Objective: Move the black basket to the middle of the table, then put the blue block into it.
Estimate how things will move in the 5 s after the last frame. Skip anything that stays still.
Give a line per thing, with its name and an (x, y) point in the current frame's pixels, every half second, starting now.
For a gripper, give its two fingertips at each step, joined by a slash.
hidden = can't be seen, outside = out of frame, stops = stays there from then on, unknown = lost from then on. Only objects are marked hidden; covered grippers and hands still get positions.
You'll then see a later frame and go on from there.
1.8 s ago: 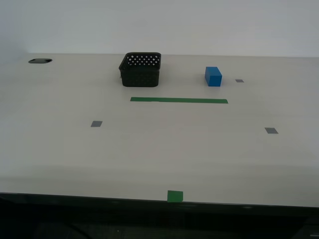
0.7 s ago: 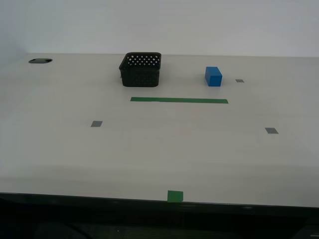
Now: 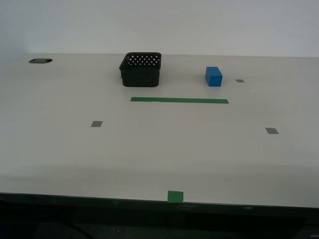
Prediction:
black perforated basket: (140, 70) (140, 70) (140, 70) (140, 70) (140, 70) (141, 71) (153, 63) (174, 68) (181, 80) (178, 89) (175, 97)
left gripper: outside (108, 26)/(110, 26) (121, 57)/(123, 57) (119, 69)/(127, 68) (117, 74)/(126, 73) (121, 76)/(124, 75) (128, 61)/(131, 60) (145, 59)/(148, 58) (151, 68)/(156, 68) (148, 75)/(158, 76) (146, 83)/(159, 85)

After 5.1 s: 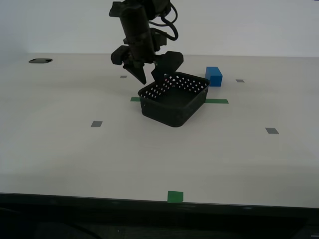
blue block: (213, 77) (213, 77) (213, 77) (213, 77) (209, 70) (203, 58) (197, 47) (183, 64) (177, 81) (177, 94) (177, 102)
left gripper: (145, 84)/(159, 86) (115, 49)/(118, 50) (106, 43)/(108, 43) (105, 43)/(107, 43) (103, 41)/(105, 41) (100, 38)/(101, 38) (96, 35)/(98, 35) (86, 34)/(88, 34) (82, 34)/(83, 34) stops
right gripper: outside outside (202, 53)/(220, 55) (202, 64)/(222, 64) (200, 66)/(219, 65) (195, 59)/(213, 58) (191, 53)/(206, 51) (178, 72)/(193, 68) (171, 82)/(188, 78) (169, 82)/(190, 80) (167, 82)/(189, 80)

